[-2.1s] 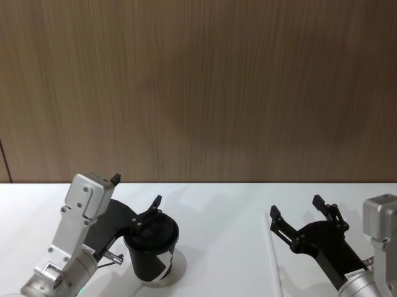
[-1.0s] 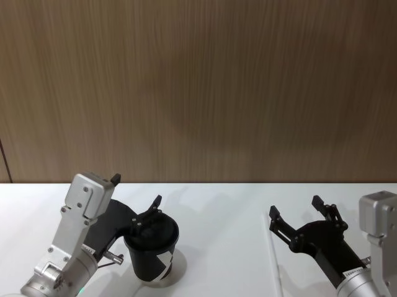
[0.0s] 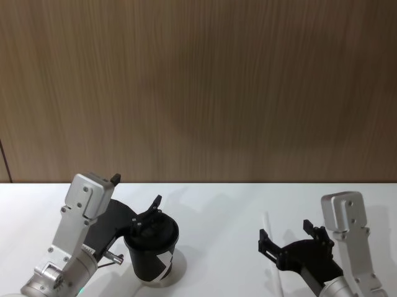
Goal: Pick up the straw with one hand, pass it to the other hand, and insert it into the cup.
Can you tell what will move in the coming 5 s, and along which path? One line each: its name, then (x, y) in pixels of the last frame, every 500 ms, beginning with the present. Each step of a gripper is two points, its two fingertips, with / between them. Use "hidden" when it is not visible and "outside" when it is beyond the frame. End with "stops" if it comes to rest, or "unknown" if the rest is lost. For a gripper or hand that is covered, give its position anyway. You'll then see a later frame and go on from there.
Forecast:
white straw: (274, 257) (274, 257) (274, 257) (274, 257) (274, 257) (274, 257) (275, 257) (276, 256) (271, 257) (267, 232) (265, 201)
robot's right gripper: (264, 232)/(306, 222) (265, 245)/(307, 235) (265, 255)/(306, 243) (263, 264)/(303, 251) (263, 268)/(302, 254) (264, 271)/(303, 257) (268, 272)/(301, 260) (276, 274)/(292, 269) (282, 277)/(285, 276) (285, 262)/(287, 262) (282, 227)/(283, 226)

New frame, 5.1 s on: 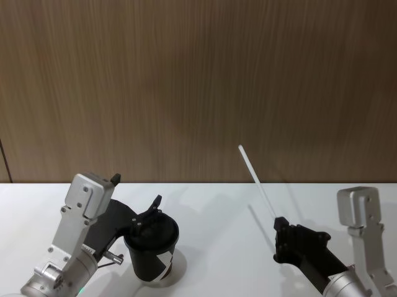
white straw: (264, 195) (242, 176) (217, 160) (209, 155) (205, 154) stops
robot's left gripper: (119, 175)/(158, 197) (119, 175)/(158, 197) (119, 175)/(158, 197) (122, 172)/(162, 193) (136, 156)/(175, 176) (154, 140)/(188, 156) (165, 131)/(191, 139) (167, 131)/(186, 131) (174, 127)/(191, 125) (181, 125)/(198, 121) (188, 124)/(206, 118)
robot's right gripper: (279, 221)/(281, 221) (257, 202)/(259, 201) (235, 191)/(237, 191) (228, 189)/(229, 188) (225, 188)/(227, 188) stops

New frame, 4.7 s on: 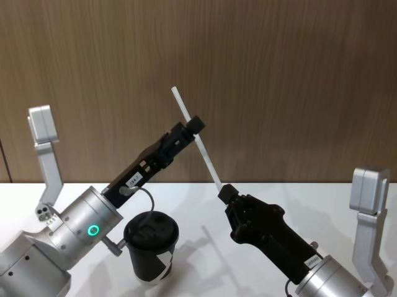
white straw: (204, 153) (204, 153) (203, 155) (202, 157) (200, 160) (192, 163) (189, 159) (183, 151) (163, 144) (150, 145) (154, 153)
robot's left gripper: (183, 124)/(200, 119) (191, 124)/(209, 118) (198, 122)/(211, 117) (190, 121)/(194, 119) (187, 123)/(189, 123) (184, 126)/(185, 126) (182, 123)/(183, 123) (180, 114)/(181, 114) (165, 109)/(167, 109) (155, 112)/(157, 113) (159, 120)/(161, 121)
robot's right gripper: (225, 188)/(226, 188) (225, 188)/(226, 188) (225, 188)/(226, 188) (225, 188)/(226, 188) (225, 188)/(226, 188) (218, 188)/(229, 184) (209, 189)/(235, 182) (205, 192)/(240, 181) stops

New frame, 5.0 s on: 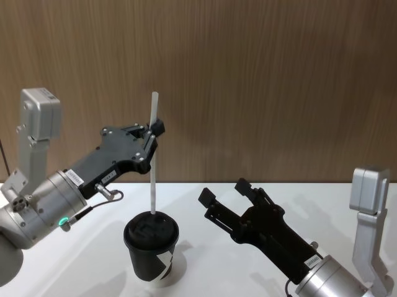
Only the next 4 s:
white straw: (154, 153) (158, 158) (159, 158) (161, 161) (164, 167) (164, 190) (164, 204) stops
robot's left gripper: (159, 120)/(161, 121) (164, 126)/(165, 127) (164, 126)/(166, 127) (167, 129)/(169, 130) (170, 136)/(172, 137) (168, 141)/(178, 148) (156, 140)/(181, 157) (147, 151)/(181, 173) (142, 168)/(178, 189)
robot's right gripper: (205, 192)/(240, 181) (205, 192)/(240, 181) (205, 192)/(240, 181) (205, 192)/(240, 181) (205, 192)/(240, 181) (205, 192)/(240, 181) (205, 192)/(240, 181) (205, 192)/(240, 181) (215, 198)/(251, 185)

